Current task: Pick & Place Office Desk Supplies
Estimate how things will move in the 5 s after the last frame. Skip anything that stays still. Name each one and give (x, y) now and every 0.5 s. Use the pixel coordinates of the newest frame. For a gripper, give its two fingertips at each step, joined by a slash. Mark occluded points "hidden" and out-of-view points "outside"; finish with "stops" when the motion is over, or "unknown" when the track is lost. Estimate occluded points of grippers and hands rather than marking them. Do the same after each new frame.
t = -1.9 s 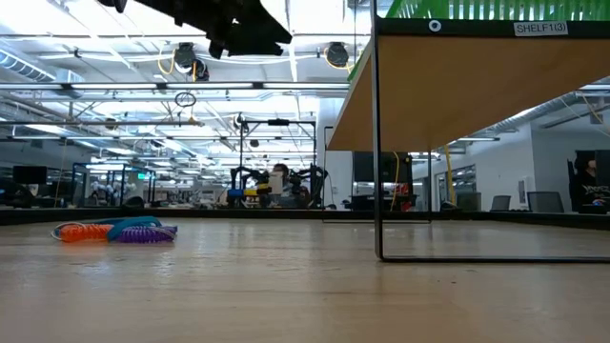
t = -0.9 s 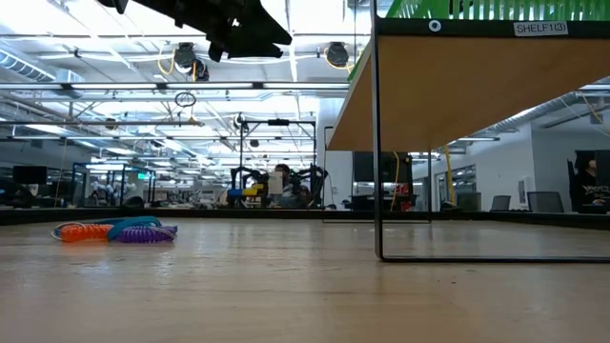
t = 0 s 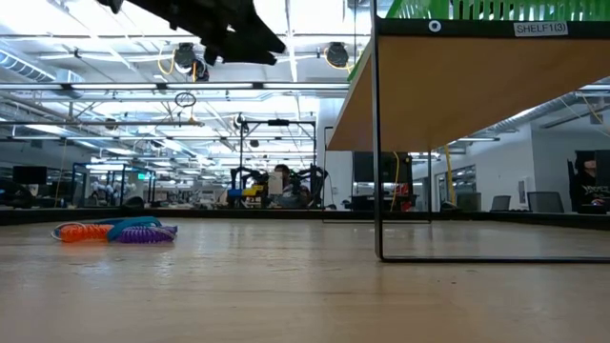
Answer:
blue rubber wristband: (88, 228) (88, 228) (88, 228) (86, 226) (84, 223) (121, 177) (215, 66) (292, 2) (323, 1) hidden hidden
robot's left gripper: (277, 58)/(287, 47) (212, 116)/(222, 104) (117, 204)/(123, 189) (79, 238)/(84, 232) (75, 246)/(76, 246) (133, 173)/(133, 173) (243, 49)/(243, 48) outside outside outside outside
robot's right gripper: outside/(486, 7) outside outside/(450, 4) outside/(448, 7) (460, 5)/(447, 17) outside/(445, 11) outside/(432, 3) outside/(397, 1) (357, 23)/(357, 33) (343, 6)/(335, 33) outside/(308, 27)

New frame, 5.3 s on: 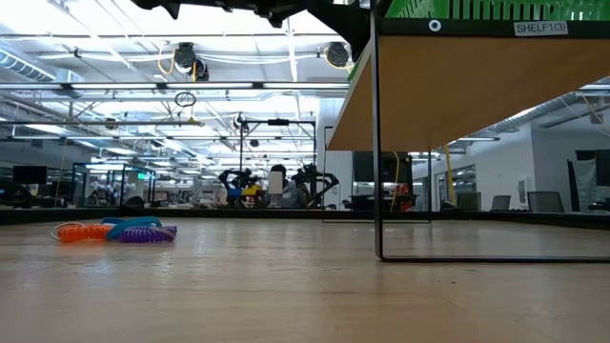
robot's right gripper: (320, 4)/(310, 36) outside/(312, 27) outside/(313, 21) outside/(314, 16) outside/(314, 13) outside/(314, 9) outside/(314, 19) outside/(317, 6) outside (327, 7)/(327, 7) (380, 11)/(380, 11)

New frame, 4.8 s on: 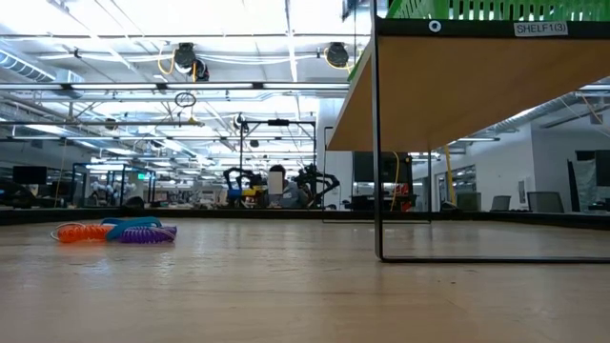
blue rubber wristband: (132, 226) (132, 226) (132, 226) (132, 226) (132, 226) (132, 226) (131, 226) (131, 225) (136, 222) (192, 159) (248, 96)
robot's left gripper: outside (276, 8)/outside (288, 26)/(293, 14) (286, 29)/(292, 16) (272, 53)/(277, 40) (186, 136)/(195, 131) (157, 202)/(156, 206) (155, 228)/(152, 235) (165, 235)/(165, 236) (190, 196)/(190, 196) (254, 91)/(254, 91)
robot's right gripper: (362, 3)/(362, 3) (404, 33)/(404, 33) (410, 39)/(407, 44) (421, 49)/(410, 64) (425, 45)/(414, 60) (425, 42)/(413, 55) (424, 42)/(413, 55) (424, 42)/(413, 55) (424, 43)/(414, 55) (424, 43)/(414, 55) (419, 32)/(409, 45)

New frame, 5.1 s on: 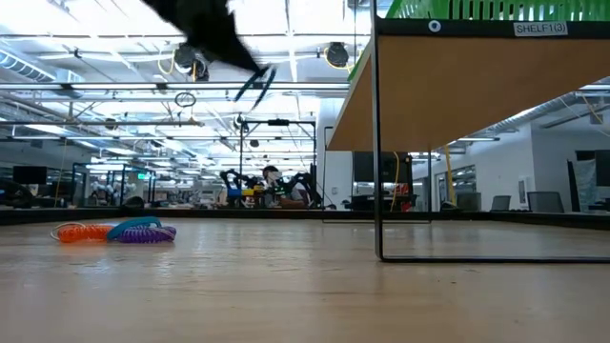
blue rubber wristband: (255, 88) (294, 22) hidden hidden (322, 3) (329, 5) (330, 6) hidden hidden hidden hidden
robot's left gripper: (263, 77)/(263, 77) outside outside outside outside outside outside (273, 3)/outside (240, 47)/(239, 28) (241, 58)/(241, 38) (237, 74)/(233, 50)
robot's right gripper: (418, 31)/(409, 43) (404, 33)/(395, 45) (347, 31)/(343, 44) (326, 6)/(315, 35) (320, 10)/(313, 27) (316, 20)/(316, 21) (319, 24)/(319, 24) (365, 18)/(365, 18) (402, 33)/(402, 33) (415, 37)/(408, 44) (411, 44)/(399, 58)

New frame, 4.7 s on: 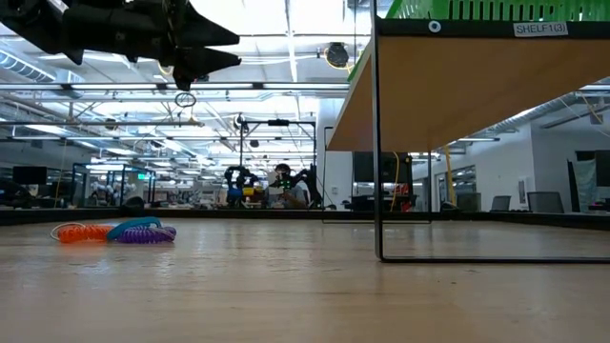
blue rubber wristband: (134, 228) (134, 228) (134, 228) (134, 228) (135, 228) (136, 228) (200, 151) (270, 50) (298, 3) stops
purple spiral keychain: (147, 234) (147, 234) (147, 234) (147, 234) (147, 234) (147, 234) (171, 231) (180, 230) stops
robot's left gripper: (241, 58)/(241, 38) (216, 109)/(211, 83) (176, 160)/(167, 142) (155, 215)/(146, 213) (160, 244)/(151, 249) (152, 250)/(151, 251) (220, 152)/(220, 152) (282, 44)/(282, 44) outside outside outside
robot's right gripper: (410, 45)/(400, 56) (411, 44)/(399, 57) (411, 45)/(399, 57) (411, 45)/(399, 57) (411, 45)/(399, 57) (411, 45)/(399, 57) (411, 45)/(399, 57) (401, 22)/(391, 35) (364, 26)/(357, 41) outside/(322, 31) outside/(300, 31)

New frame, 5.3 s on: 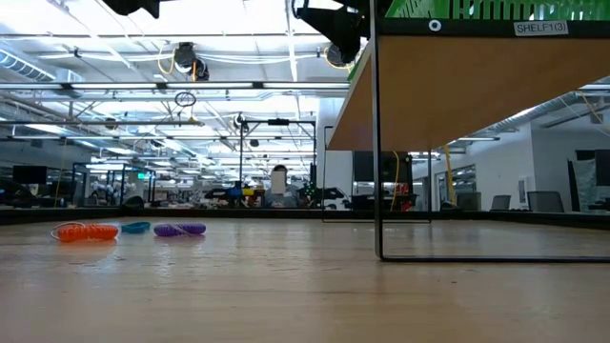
robot's left gripper: outside outside outside outside (277, 3)/outside (279, 13)/(285, 0) (274, 28)/(281, 17) (274, 30)/(280, 19) (274, 29)/(280, 18) (252, 72)/(258, 62) (146, 168)/(173, 162)
robot's right gripper: (305, 13)/(300, 37) (307, 6)/(302, 18) (305, 8)/(305, 8) (332, 6)/(332, 6) (403, 11)/(403, 11) (417, 37)/(412, 43) (437, 52)/(419, 72) (455, 38)/(434, 67) (438, 45)/(424, 68) (437, 42)/(421, 65) (437, 42)/(419, 62)

